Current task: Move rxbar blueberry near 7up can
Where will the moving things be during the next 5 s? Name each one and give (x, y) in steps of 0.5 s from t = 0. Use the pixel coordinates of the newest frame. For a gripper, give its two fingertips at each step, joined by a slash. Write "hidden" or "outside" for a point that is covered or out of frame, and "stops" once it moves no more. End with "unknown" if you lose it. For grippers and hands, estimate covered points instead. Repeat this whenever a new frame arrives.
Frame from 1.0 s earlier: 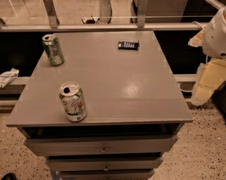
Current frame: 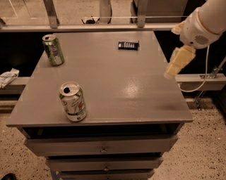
robot gripper: (167, 76)/(172, 31) (159, 68)/(168, 26) (146, 59)/(160, 22) (132, 51)/(150, 23) (126, 46)/(145, 26) (128, 46)/(146, 28) (129, 48)/(147, 30) (134, 46)/(141, 37) (138, 43)/(138, 40) (137, 42)/(138, 39) (135, 43)/(137, 39)

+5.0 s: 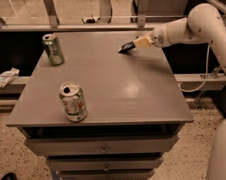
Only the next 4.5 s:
dark blue rxbar blueberry bar: (129, 46) (128, 55) (126, 67) (118, 76) (109, 81) (103, 85) (101, 86) (102, 88) (104, 92) (104, 92)
robot gripper: (135, 43)/(137, 39) (133, 52)/(136, 48) (131, 66)/(133, 62) (123, 74)/(126, 69) (113, 78)/(117, 72) (106, 81)/(110, 75) (106, 83)/(109, 77) (110, 85)/(113, 74) (116, 90)/(117, 67) (129, 80)/(136, 50)

